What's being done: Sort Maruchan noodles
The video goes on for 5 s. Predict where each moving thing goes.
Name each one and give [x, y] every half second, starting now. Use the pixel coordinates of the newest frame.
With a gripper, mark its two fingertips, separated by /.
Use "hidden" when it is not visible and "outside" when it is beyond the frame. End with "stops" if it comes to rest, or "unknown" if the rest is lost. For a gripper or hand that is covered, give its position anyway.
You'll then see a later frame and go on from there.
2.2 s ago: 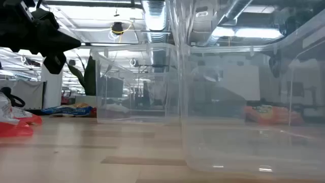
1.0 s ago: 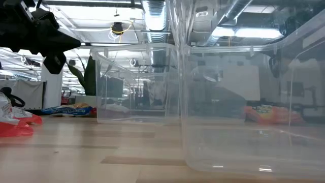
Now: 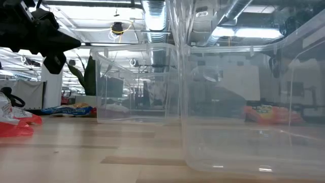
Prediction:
robot's right gripper: [261, 57]/[259, 60] [261, 57]/[259, 60] [261, 57]/[259, 60] [261, 57]/[259, 60] [261, 57]/[259, 60] [257, 32]/[255, 36] [251, 23]/[252, 26] [258, 81]/[265, 84] [257, 103]/[275, 108] [259, 117]/[278, 121] [269, 121]/[271, 121]

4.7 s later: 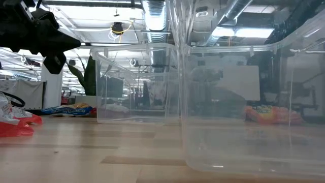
red-orange noodle packet: [269, 112] [268, 109] [246, 91] [223, 73] [206, 64] [209, 94] [210, 107] stops
robot's left gripper: [79, 43]/[79, 43] [79, 43]/[79, 43] [79, 43]/[79, 43] [79, 43]/[79, 43] [79, 43]/[79, 43] [79, 43]/[79, 43] [81, 29]/[81, 29] [90, 21]/[90, 21] [93, 55]/[93, 55] [101, 85]/[109, 82] [104, 106]/[115, 104]
robot's right gripper: [261, 121]/[279, 124] [269, 114]/[271, 114] [255, 70]/[255, 71] [219, 60]/[219, 61] [212, 75]/[214, 76] [204, 64]/[212, 72] [201, 14]/[205, 26] outside/[217, 5] outside/[218, 8] stops

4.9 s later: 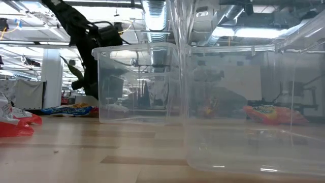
red and white noodle packet: [110, 111] [111, 111] [112, 111] [112, 111] [118, 111] [126, 111] [120, 109] [124, 81] [145, 55] [180, 37] [205, 55]
robot's left gripper: [105, 103]/[116, 100] [105, 109]/[112, 108] [109, 101]/[109, 101] [110, 89]/[110, 88] [102, 107]/[113, 105] [106, 119]/[119, 117] [109, 114]/[109, 114] [111, 78]/[111, 78] [126, 31]/[126, 31] [171, 35]/[171, 35] [194, 48]/[195, 48]

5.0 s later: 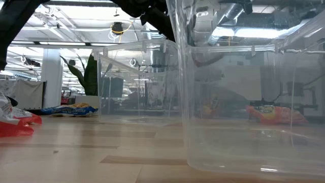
red and white noodle packet: [205, 55] [203, 105] stops
orange Maruchan noodle packet: [276, 115] [276, 115] [276, 115] [276, 115] [276, 115] [276, 115] [278, 115] [283, 115] [287, 115] stops
robot's left gripper: [194, 48]/[195, 48] [192, 48]/[199, 41] outside outside outside stops
robot's right gripper: outside/[218, 8] outside/[218, 8] outside/[219, 12] outside/[219, 13] [276, 24]/[286, 38] [274, 95]/[290, 99] [269, 112]/[283, 112] [274, 121]/[279, 121] [286, 108]/[287, 108] [280, 90]/[285, 91] [268, 104]/[291, 110]

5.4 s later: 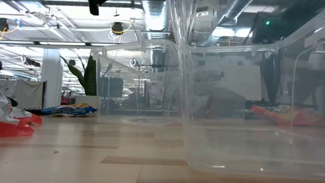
orange Maruchan noodle packet: [287, 116] [286, 116] [289, 116] [290, 95] [232, 38] [173, 15] [150, 57] [146, 111] stops
blue Maruchan noodle packet: [70, 110] [70, 110] [70, 110] [70, 110] [70, 110] [70, 110] [70, 110] [70, 110] [70, 110] [71, 110] [77, 107]
robot's left gripper: outside outside outside outside outside outside outside [104, 39]/[111, 30] [70, 94]/[80, 95] [78, 108]/[86, 110] [81, 108]/[82, 108]
robot's right gripper: [269, 111]/[296, 115] [268, 129]/[296, 127] [280, 128]/[293, 127] [284, 106]/[286, 106] [222, 26]/[223, 28] [159, 12]/[160, 18] [157, 7]/[162, 28] [191, 10]/[196, 30] [194, 15]/[200, 33] [193, 19]/[199, 37] [193, 19]/[200, 37]

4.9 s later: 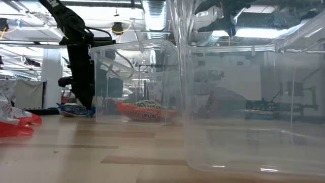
blue Maruchan noodle packet: [77, 110] [78, 95] [127, 65] [175, 35] [223, 5] [233, 70] [236, 96] stops
robot's left gripper: [81, 110]/[82, 110] [87, 83]/[87, 83] [106, 26]/[106, 26] outside outside outside outside outside outside outside outside
robot's right gripper: [193, 19]/[200, 37] [193, 19]/[200, 37] [194, 20]/[200, 37] [199, 14]/[204, 32] outside/[216, 6] outside outside outside outside outside outside

